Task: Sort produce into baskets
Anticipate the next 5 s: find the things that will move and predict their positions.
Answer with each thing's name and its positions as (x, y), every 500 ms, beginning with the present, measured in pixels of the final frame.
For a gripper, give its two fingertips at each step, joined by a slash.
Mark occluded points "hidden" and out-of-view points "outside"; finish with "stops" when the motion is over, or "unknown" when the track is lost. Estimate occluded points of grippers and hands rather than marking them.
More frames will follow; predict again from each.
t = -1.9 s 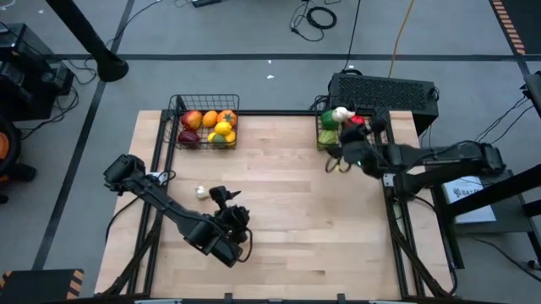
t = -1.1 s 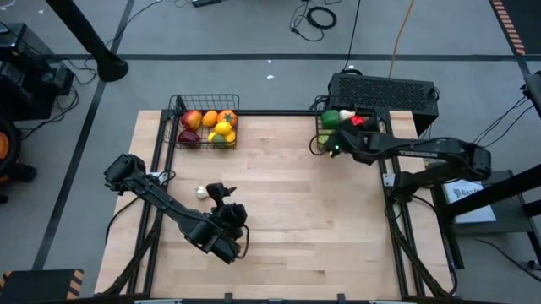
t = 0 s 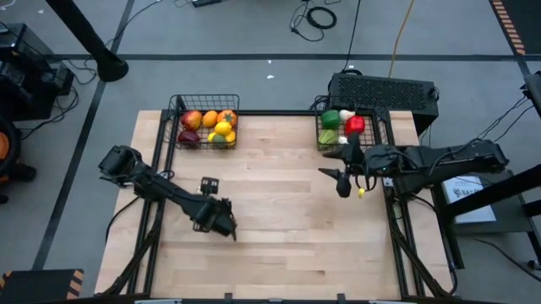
robot's left gripper: (210, 191)/(207, 207) (213, 193)/(213, 208) (209, 187)/(205, 201) (208, 188)/(204, 201) (208, 190)/(206, 200) (208, 192)/(207, 198) (208, 192)/(207, 198) (207, 192)/(206, 198) (207, 192)/(206, 197) (207, 192)/(206, 197) (212, 191)/(211, 196)

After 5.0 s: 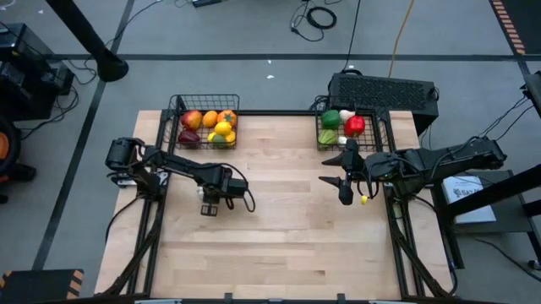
white garlic bulb: (203, 192) hidden (320, 118) (324, 116) hidden (322, 114) stops
robot's left gripper: (212, 191)/(211, 196) (264, 173)/(263, 179) (319, 125)/(320, 132) (330, 110)/(332, 115) (324, 108)/(328, 119) (293, 151)/(293, 152) (258, 175)/(258, 175) (238, 180)/(238, 181) (226, 183)/(226, 183) (219, 186)/(219, 186) (214, 185)/(214, 185)
robot's right gripper: (319, 177)/(321, 164) (325, 182)/(324, 168) (358, 201)/(351, 183) (363, 208)/(355, 190) (351, 200)/(346, 182) (330, 185)/(330, 179) (325, 188)/(325, 188) (327, 193)/(327, 193) (331, 195)/(331, 195) (335, 196)/(335, 196) (343, 193)/(343, 193)

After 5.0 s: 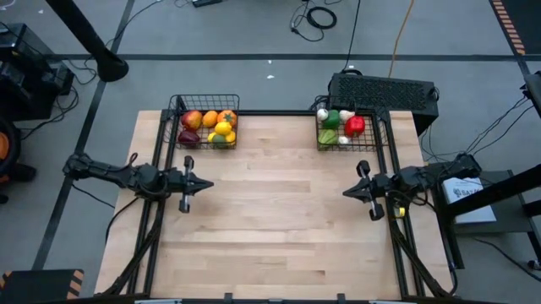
robot's right gripper: (343, 193)/(343, 193) (343, 193)/(343, 193) (342, 191)/(342, 191) (341, 189)/(341, 189) (342, 191)/(342, 191) (341, 190)/(341, 190) (339, 189)/(339, 189) (342, 186)/(342, 186) (342, 191)/(342, 191) (341, 188)/(341, 188) (340, 178)/(340, 178)

